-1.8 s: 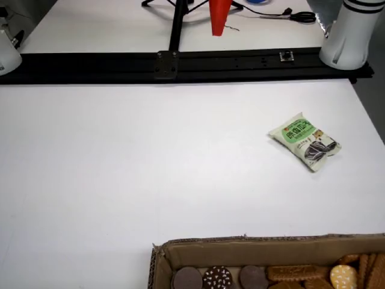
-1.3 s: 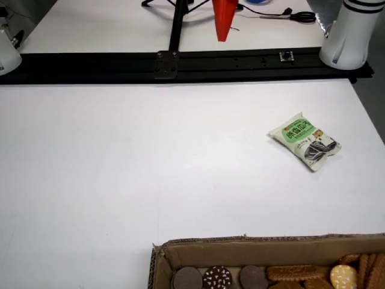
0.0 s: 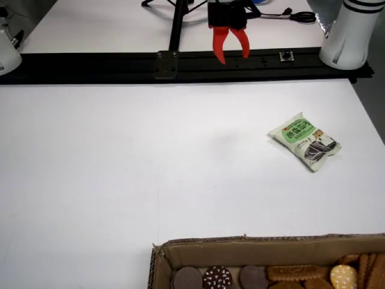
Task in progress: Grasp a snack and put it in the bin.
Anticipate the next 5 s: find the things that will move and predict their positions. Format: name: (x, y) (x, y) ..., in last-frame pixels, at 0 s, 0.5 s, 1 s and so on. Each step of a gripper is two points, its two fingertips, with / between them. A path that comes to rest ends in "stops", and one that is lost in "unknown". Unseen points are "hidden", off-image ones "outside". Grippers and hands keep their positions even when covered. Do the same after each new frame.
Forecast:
green sunflower seed snack packet: (305, 141) (305, 141) (305, 141) (305, 141) (305, 141) (305, 141) (305, 141) (305, 141) (300, 143) (293, 140) (282, 124)
gripper with red fingers: (224, 64)/(245, 57) (222, 79)/(245, 71) (244, 101)/(265, 86) (275, 121)/(295, 97) (284, 132)/(304, 106) (282, 141)/(306, 117) (292, 149)/(316, 123) (294, 154)/(316, 131) (289, 153)/(305, 136) (283, 147)/(295, 134) (273, 129)/(284, 119)

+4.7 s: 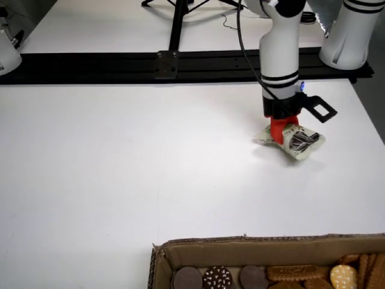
green sunflower seed snack packet: (289, 138) (278, 115) (266, 92) (245, 83) (230, 94) (232, 145) (239, 205) (241, 258) (239, 280) stops
gripper with red fingers: (281, 143)/(291, 132) (268, 120)/(279, 110) (255, 97)/(268, 88) (232, 88)/(246, 79) (212, 99)/(229, 89) (210, 150)/(231, 138) (213, 209)/(238, 196) (235, 255)/(273, 236) (237, 269)/(270, 253) (211, 226)/(229, 223) (179, 165)/(187, 167)

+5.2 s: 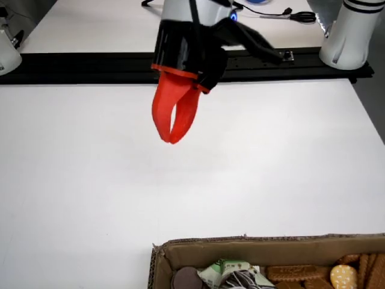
gripper with red fingers: (167, 141)/(173, 143) (171, 90)/(176, 92) (194, 37)/(197, 37) (179, 18)/(183, 18) (165, 11)/(169, 11) outside outside outside outside outside outside

